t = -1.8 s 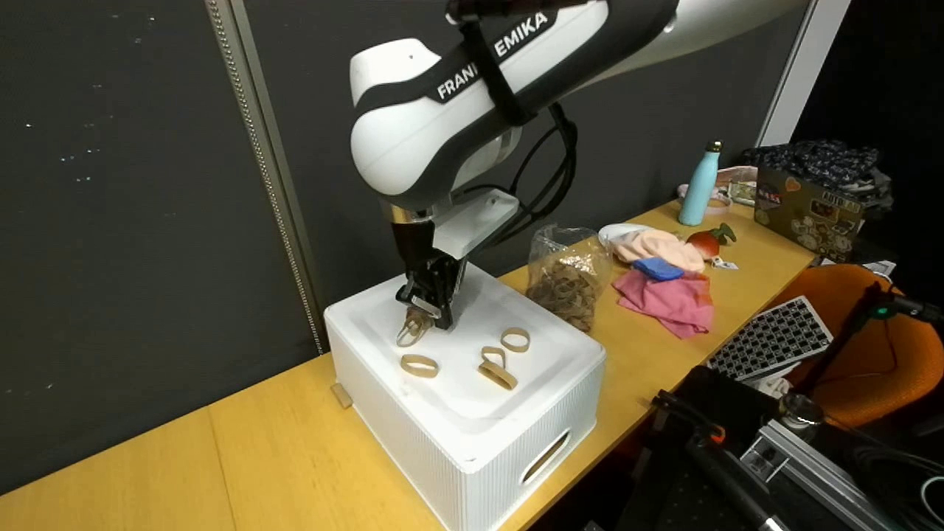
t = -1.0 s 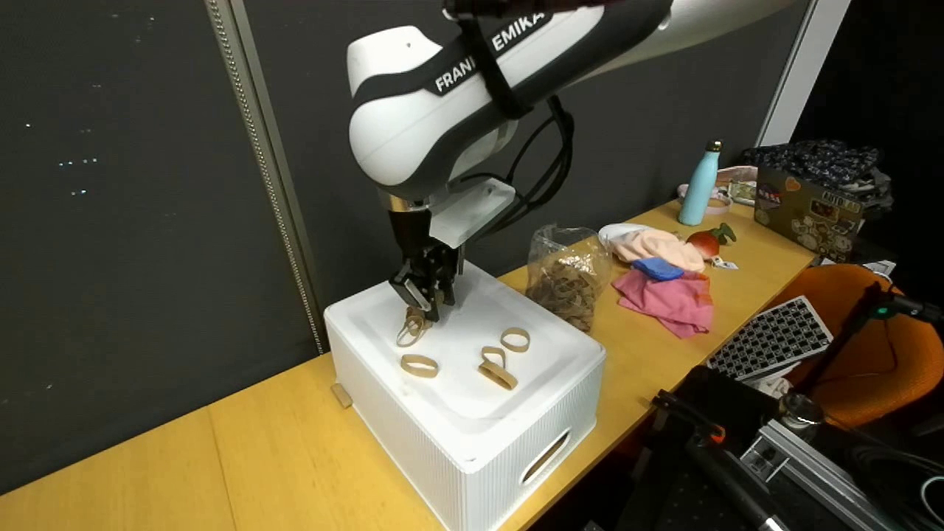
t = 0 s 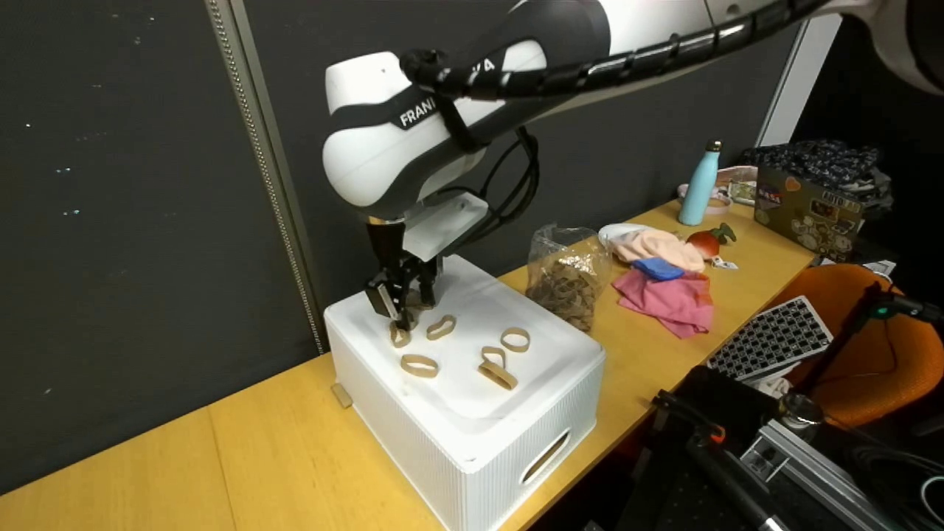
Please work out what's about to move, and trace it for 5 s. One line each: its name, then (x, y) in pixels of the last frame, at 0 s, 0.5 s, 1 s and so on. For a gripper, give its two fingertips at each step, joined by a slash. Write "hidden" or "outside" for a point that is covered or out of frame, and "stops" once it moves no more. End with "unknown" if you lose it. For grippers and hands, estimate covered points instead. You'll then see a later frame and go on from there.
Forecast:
tan rubber band: (411, 317) (405, 320) (408, 308) (448, 273) (488, 237) (527, 217) (563, 228) (590, 239) (580, 253) hidden hidden
gripper: (430, 301)/(406, 325) (416, 317)/(410, 322) (414, 309)/(413, 310) (424, 278)/(423, 279) (477, 238)/(476, 239) (557, 223)/(556, 224) (603, 240)/(602, 240) (600, 239)/(599, 239) (589, 245)/(578, 252) (583, 222)/(553, 240) (512, 213)/(476, 240)

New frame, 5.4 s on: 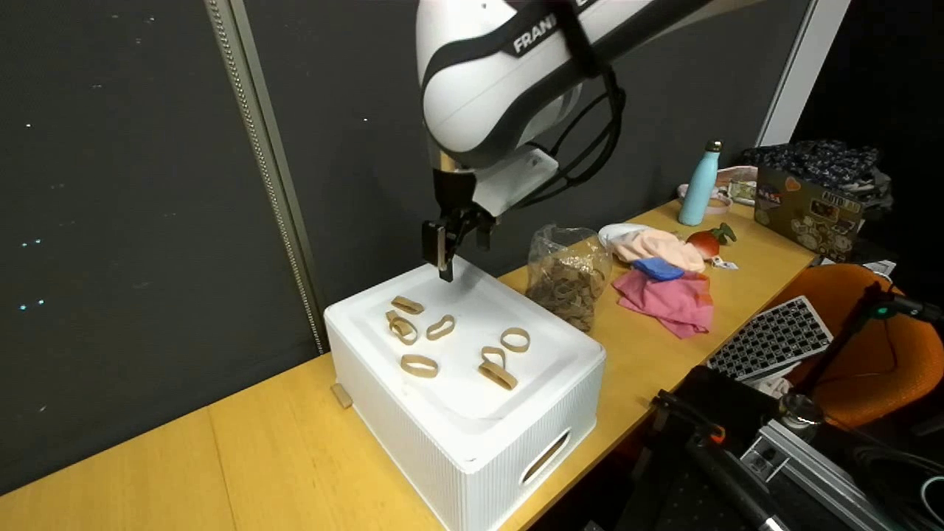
tan looped rubber band: (403, 327) (403, 327) (403, 327) (404, 330) (400, 328) (398, 322) (398, 313) (402, 300) (432, 308) (475, 333) (493, 342)
tan narrow rubber band: (407, 305) (407, 305) (407, 305) (407, 305) (408, 305) (406, 308) (400, 304) (404, 292) (435, 299) (478, 324) (497, 333)
gripper: (482, 249)/(449, 277) (438, 275)/(404, 307) (432, 287)/(398, 320) (435, 295)/(401, 329) (424, 295)/(391, 329) (411, 302)/(391, 323) (401, 309)/(399, 311) (405, 293)/(403, 294) (434, 301)/(432, 303) (475, 323)/(474, 325) (500, 339)/(499, 341)

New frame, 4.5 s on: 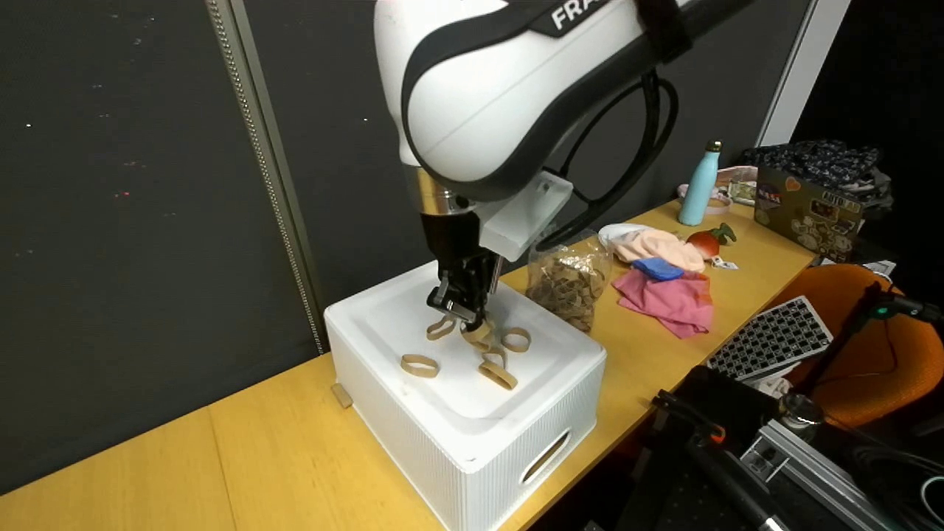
tan round rubber band: (515, 339) (515, 339) (515, 339) (515, 339) (518, 339) (519, 343) (521, 347) (517, 332) (524, 271) (563, 244) (598, 241)
tan looped rubber band: (478, 335) (494, 342) (511, 350) (512, 350) (515, 355) (519, 358) (518, 354) (509, 339) (518, 274) (558, 247) (593, 245)
tan narrow rubber band: (481, 326) (498, 334) (515, 341) (516, 342) (519, 344) (521, 348) (521, 348) (514, 334) (523, 271) (561, 243) (596, 241)
gripper: (478, 325)/(476, 327) (502, 340)/(501, 342) (514, 344)/(513, 346) (510, 338)/(508, 341) (524, 325)/(508, 346) (526, 329)/(507, 354) (516, 342)/(514, 345) (510, 327)/(508, 329) (514, 264)/(512, 266) (565, 231)/(563, 232) (604, 231)/(601, 232)

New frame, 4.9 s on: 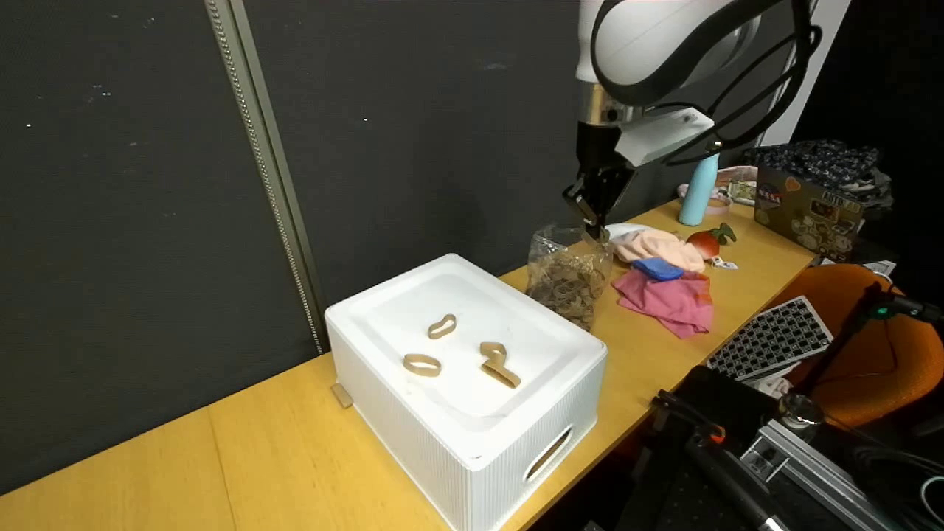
tan round rubber band: (599, 240) (594, 241) (589, 242) (582, 257) hidden hidden hidden hidden hidden hidden hidden
tan flattened rubber band: (500, 373) (500, 373) (500, 373) (500, 373) (500, 373) (500, 373) (500, 373) (500, 373) (498, 375) (496, 377) (482, 353)
tan looped rubber band: (594, 245) (590, 246) (585, 246) (576, 260) hidden hidden hidden hidden hidden hidden hidden
tan narrow rubber band: (597, 240) (593, 241) (588, 242) (580, 257) hidden hidden hidden hidden hidden hidden hidden
gripper: (597, 233)/(594, 234) (604, 226)/(602, 227) (590, 235)/(588, 236) (592, 232)/(573, 243) (567, 206)/(530, 228) (495, 239)/(453, 271) (499, 292)/(459, 328) (500, 335)/(462, 375) (503, 353)/(473, 387) (492, 371)/(484, 380) (481, 364)/(480, 365)

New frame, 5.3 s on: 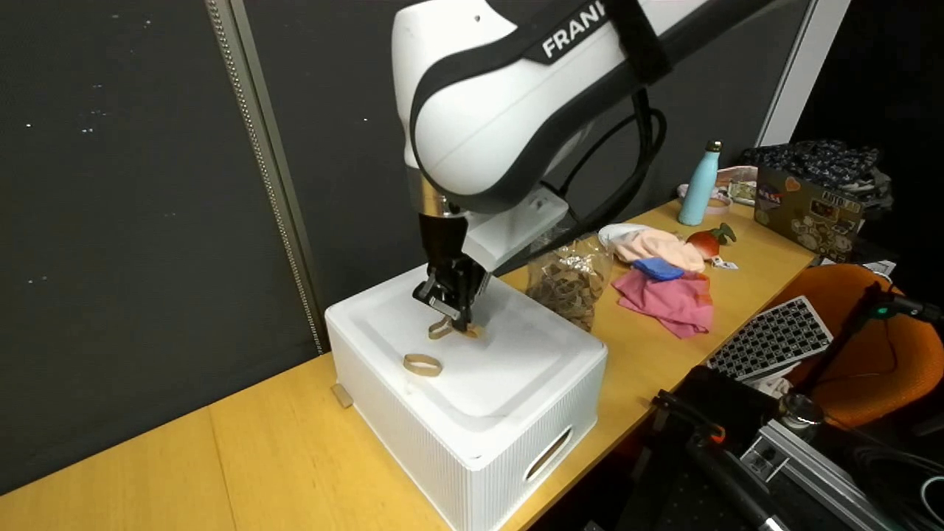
tan oval rubber band: (422, 364) (423, 365) (423, 366) (422, 369) (421, 373) (417, 369) (420, 347) (440, 314) (494, 279) (577, 250) (603, 233)
tan rubber band: (466, 326) (450, 337) (433, 348) (429, 350) (428, 351) (429, 354) (433, 338) (451, 308) (501, 273) (584, 244) (608, 227)
tan flattened rubber band: (468, 329) (450, 340) (433, 351) (430, 351) (429, 350) (441, 346) (447, 350) stops
gripper: (463, 324)/(462, 325) (433, 324)/(431, 325) (425, 346)/(424, 347) (434, 341)/(410, 364) (418, 361)/(403, 376) (409, 366)/(406, 368) (413, 331)/(410, 334) (437, 312)/(434, 314) (491, 274)/(489, 275) (580, 241)/(578, 242) (602, 226)/(600, 227)

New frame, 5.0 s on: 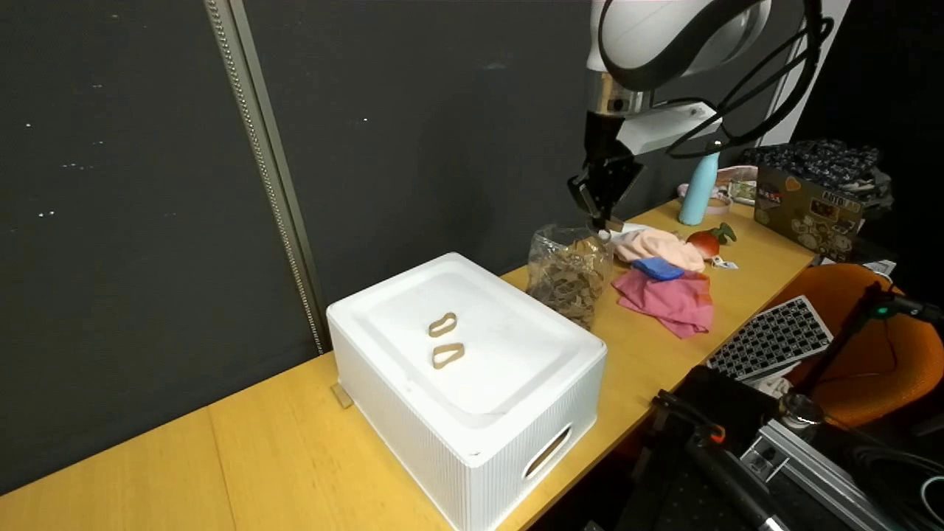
tan oval rubber band: (603, 233) (593, 242) (582, 252) (575, 258) hidden hidden hidden hidden hidden hidden hidden
tan rubber band: (608, 227) (598, 237) (588, 247) (581, 254) hidden hidden hidden hidden hidden hidden hidden
gripper: (602, 226)/(600, 227) (594, 231)/(592, 232) (582, 237)/(579, 238) (582, 228)/(558, 239) (534, 212)/(492, 234) (503, 253)/(469, 279) (500, 291)/(473, 321) (479, 316)/(454, 350) (472, 311)/(451, 348) (449, 308)/(427, 346) (440, 316)/(419, 356)

